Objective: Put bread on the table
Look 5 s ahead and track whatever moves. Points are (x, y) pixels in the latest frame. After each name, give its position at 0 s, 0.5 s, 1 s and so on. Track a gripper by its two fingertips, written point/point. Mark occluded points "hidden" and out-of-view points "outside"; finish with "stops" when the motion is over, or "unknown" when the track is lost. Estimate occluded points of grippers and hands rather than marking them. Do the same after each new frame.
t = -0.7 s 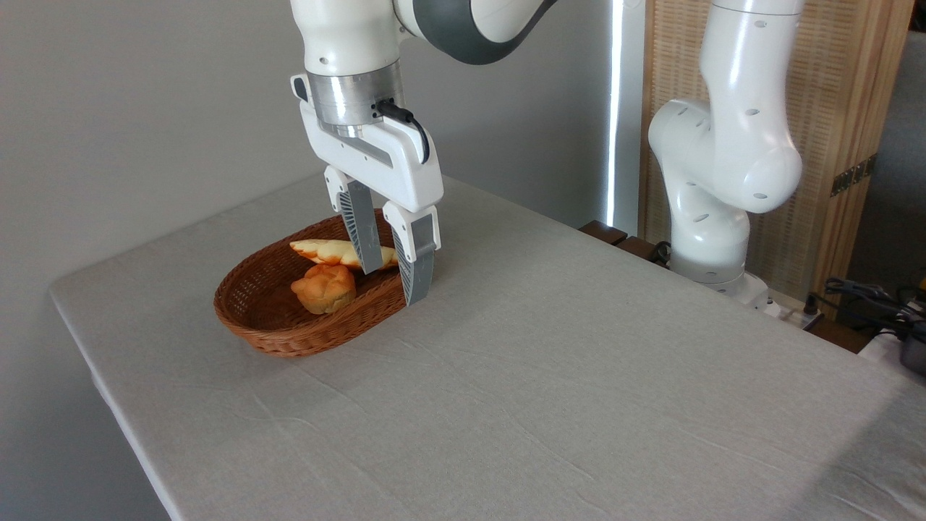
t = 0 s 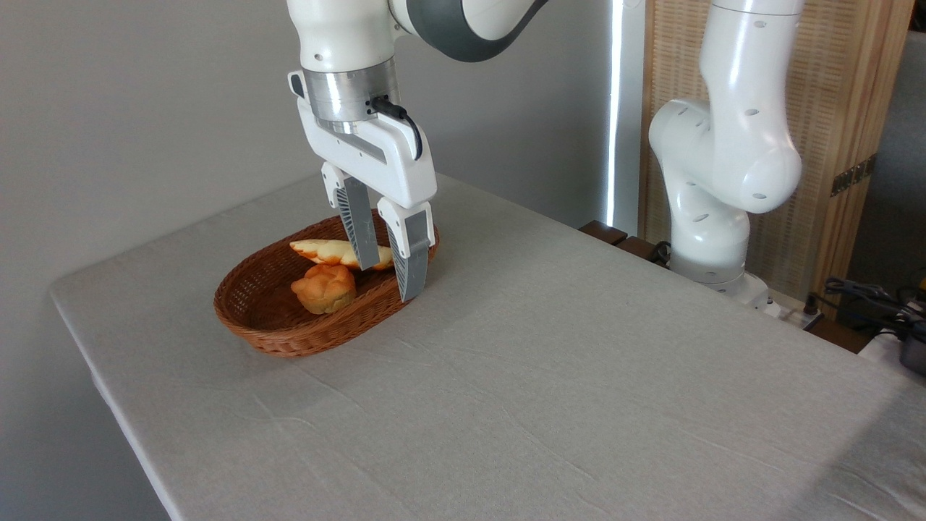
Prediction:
braided bread loaf: (352, 253) (352, 253) (352, 253) (352, 253) (352, 253) (352, 253) (351, 248) (350, 232) (364, 247) (406, 318) (423, 352)
robot gripper: (411, 298)/(369, 268) (396, 282)/(362, 251) (382, 265)/(354, 235) (376, 263)/(359, 234) (378, 273)/(365, 248) (376, 274)/(367, 255) (373, 263)/(367, 252) (373, 230)/(365, 220) (393, 239)/(377, 227) (433, 305)/(409, 291) (436, 316)/(398, 296)

